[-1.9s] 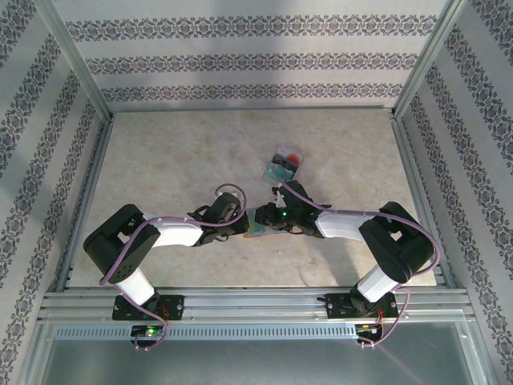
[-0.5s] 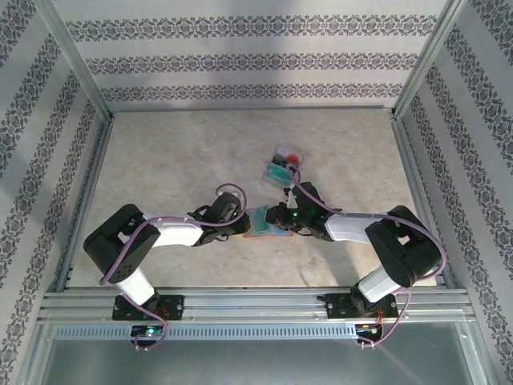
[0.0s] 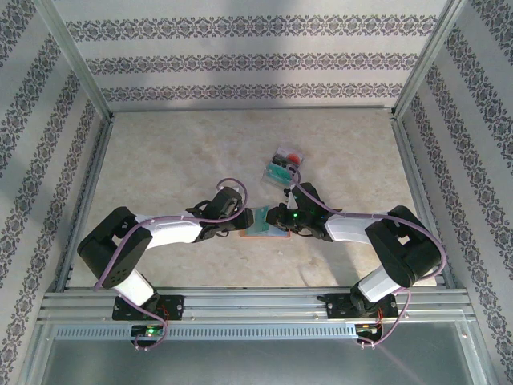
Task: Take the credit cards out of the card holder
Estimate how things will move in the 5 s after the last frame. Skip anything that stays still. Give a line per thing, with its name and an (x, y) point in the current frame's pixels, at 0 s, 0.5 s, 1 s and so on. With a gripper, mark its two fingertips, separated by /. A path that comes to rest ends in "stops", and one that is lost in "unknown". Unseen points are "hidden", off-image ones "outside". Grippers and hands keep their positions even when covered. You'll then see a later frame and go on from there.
teal credit card: (261, 220) (262, 220) (266, 221) (270, 221) stops
robot's left gripper: (244, 218)/(251, 217) (248, 215)/(254, 215) (247, 217)/(253, 217) (248, 218)/(252, 218) (246, 217)/(251, 217) (241, 215)/(252, 215) (224, 202)/(250, 203) (213, 203)/(240, 203) (230, 210)/(246, 212) (244, 218)/(252, 219) (247, 221)/(252, 221)
robot's right gripper: (265, 219)/(267, 220) (266, 220)/(268, 221) (270, 221)/(272, 222) (273, 221)/(275, 221) (278, 218)/(279, 219) (282, 214)/(284, 214) (286, 204)/(288, 204) (288, 191)/(289, 191) (278, 215)/(285, 216) (272, 225)/(283, 225) (268, 222)/(281, 223)

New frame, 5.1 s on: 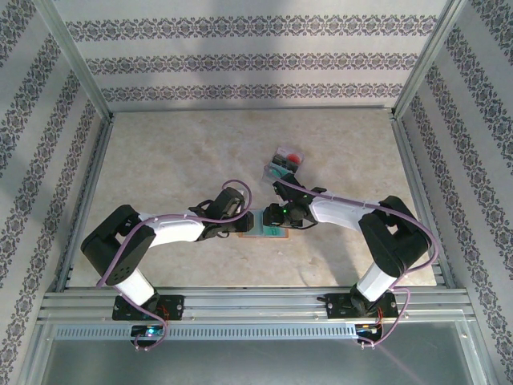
teal credit card: (272, 224) (271, 223) (270, 223) (269, 222) (269, 221) (269, 221) (275, 222) (282, 215) (285, 184) (277, 167) (278, 167)
robot's left gripper: (247, 221)/(252, 221) (256, 221)/(259, 221) (258, 221)/(261, 222) (258, 222)/(261, 222) (259, 222)/(261, 222) (259, 222)/(261, 222) (256, 221)/(258, 221) (250, 218)/(258, 219) (227, 209)/(253, 210) (211, 208)/(238, 208) (206, 208)/(234, 207)
robot's right gripper: (267, 222)/(280, 223) (270, 221)/(279, 223) (270, 220)/(278, 223) (273, 220)/(277, 223) (271, 217)/(274, 219) (272, 219)/(273, 219) (277, 220)/(278, 220) (285, 213)/(285, 213) (287, 182)/(287, 182) (279, 166)/(279, 166) (281, 163)/(281, 163)

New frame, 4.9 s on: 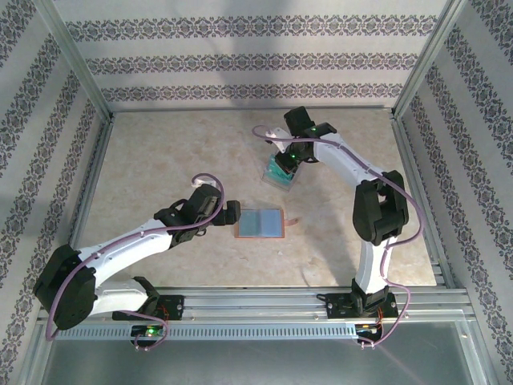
robot's left gripper: (207, 208)/(235, 207) (202, 207)/(230, 206) (201, 207)/(229, 205) (199, 207)/(226, 204) (184, 213)/(211, 206) (178, 221)/(204, 212) (175, 226)/(201, 215) (175, 226)/(200, 215) (175, 226)/(200, 215) (175, 219)/(201, 209) (179, 212)/(206, 204)
robot's right gripper: (281, 164)/(281, 163) (282, 167)/(282, 167) (280, 169)/(285, 164) (275, 169)/(288, 160) (262, 212)/(280, 206) (243, 231)/(259, 225) (238, 228)/(254, 223) (240, 231)/(256, 226) (246, 228)/(253, 225) (259, 222)/(269, 218) (276, 220)/(286, 217)

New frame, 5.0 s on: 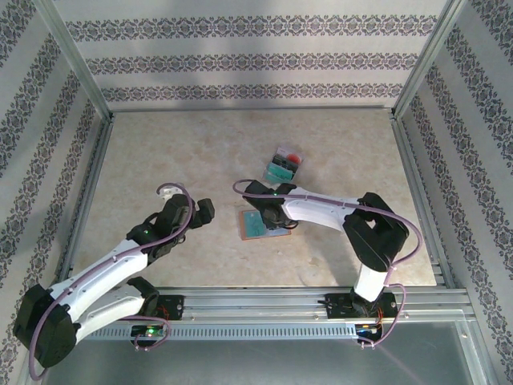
robot's left gripper: (179, 212)/(207, 204) (198, 211)/(225, 208) (222, 215)/(243, 216) (240, 221)/(247, 221) (244, 225)/(247, 225) (246, 225)/(248, 225) (247, 225)/(249, 225) (251, 222)/(253, 222) (253, 223)/(254, 223) stops
robot's right gripper: (277, 220)/(287, 218) (290, 223)/(300, 221) (294, 214)/(304, 214) (283, 214)/(291, 214) (271, 214)/(279, 215) (259, 217)/(267, 218) (259, 218)/(266, 219) (261, 216)/(268, 217) (263, 217)/(270, 218) stops

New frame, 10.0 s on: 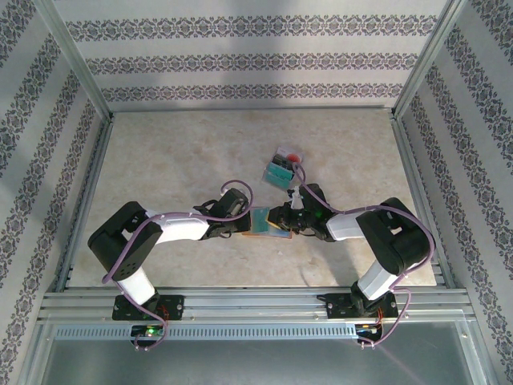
teal credit card: (260, 221) (261, 221) (267, 221) (276, 220) (280, 215) (282, 199) (277, 175) (278, 167) (279, 167) (280, 170) (281, 172)
robot's left gripper: (246, 222)/(248, 221) (246, 222)/(248, 221) (245, 221)/(246, 221) (241, 219)/(244, 219) (234, 212)/(244, 211) (203, 208)/(229, 203) (187, 209)/(214, 204) (185, 211)/(211, 204) stops
robot's right gripper: (266, 218)/(268, 219) (267, 219)/(267, 219) (273, 221)/(273, 221) (280, 219)/(281, 219) (285, 214)/(285, 214) (286, 199)/(286, 199) (285, 175)/(285, 175) (283, 162)/(283, 161) (282, 164)/(283, 163) (283, 167)/(283, 166) (283, 169)/(283, 169)

